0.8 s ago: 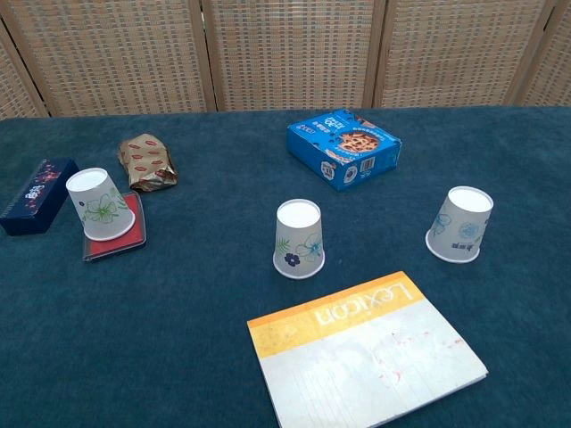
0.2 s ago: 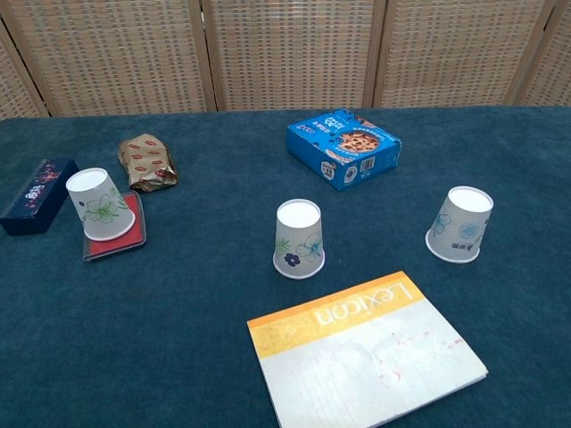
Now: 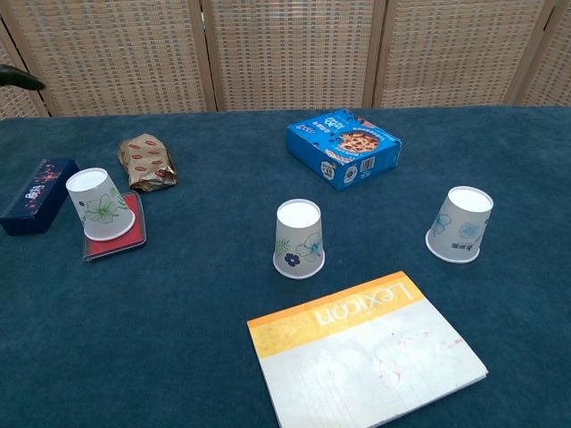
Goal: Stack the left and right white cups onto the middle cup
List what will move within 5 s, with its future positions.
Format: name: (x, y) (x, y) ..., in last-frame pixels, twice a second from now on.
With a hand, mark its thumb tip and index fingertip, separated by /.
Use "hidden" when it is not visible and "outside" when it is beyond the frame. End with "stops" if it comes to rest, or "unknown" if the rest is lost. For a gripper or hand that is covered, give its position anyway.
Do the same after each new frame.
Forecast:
white paper cup with green flower: (100, 205) (100, 205) (100, 205) (108, 187) (196, 176) (286, 175) (301, 207) (299, 231) stops
left robot hand: (0, 147)/(44, 86) (48, 182)/(103, 123) (74, 205)/(119, 159) (89, 189)/(115, 154) (178, 177)/(204, 142) (268, 177)/(300, 140) (285, 196)/(333, 144) (183, 157)/(231, 63) outside outside outside
right robot hand: outside outside outside outside outside outside outside outside (569, 205)/(523, 149) (523, 218)/(471, 165) (488, 231)/(440, 187)

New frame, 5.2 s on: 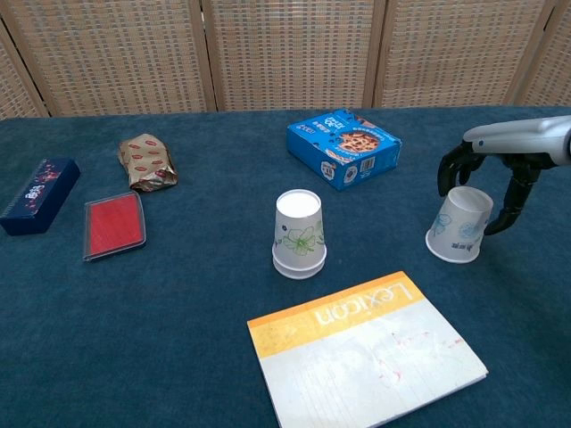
white paper cup with blue flowers: (459, 225) (455, 218) (396, 158) (316, 147) (318, 171) (306, 179) (302, 193) (301, 200) (299, 227) stops
right robot hand: (485, 233)/(443, 194) (469, 222)/(444, 193) (416, 159)/(385, 128) (332, 146)/(297, 115) (330, 171)/(297, 142) (325, 174)/(282, 138) (354, 181)/(280, 109) (391, 215)/(313, 152) (379, 213)/(298, 146) (434, 147)/(360, 64) outside

